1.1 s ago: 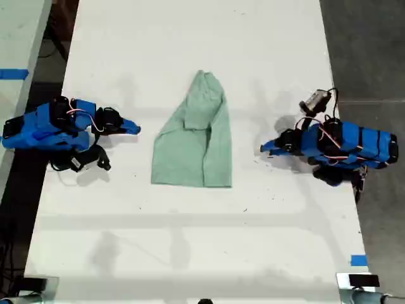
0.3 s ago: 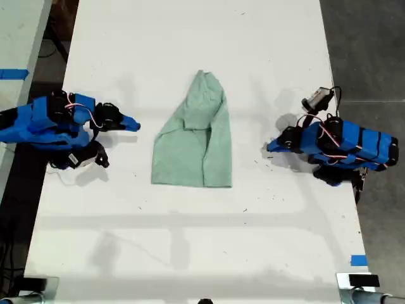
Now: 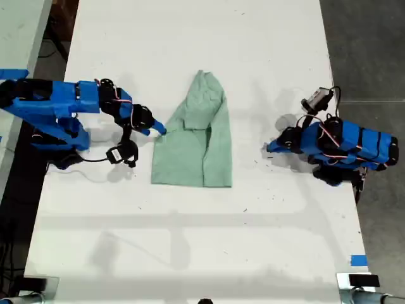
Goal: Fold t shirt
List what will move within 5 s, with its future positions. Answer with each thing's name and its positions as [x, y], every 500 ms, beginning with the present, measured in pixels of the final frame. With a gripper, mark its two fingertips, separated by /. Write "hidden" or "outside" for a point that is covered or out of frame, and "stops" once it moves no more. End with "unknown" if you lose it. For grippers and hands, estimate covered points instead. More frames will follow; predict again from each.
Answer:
green t-shirt: [197, 141] [197, 141] [202, 138] [208, 139] stops
robot's left gripper: [158, 133]/[167, 133] [163, 151]/[166, 151] [197, 144]/[197, 144] [217, 158]/[226, 161] [205, 147]/[205, 147] [155, 142]/[155, 142] [150, 136]/[150, 136] [145, 134]/[145, 134] stops

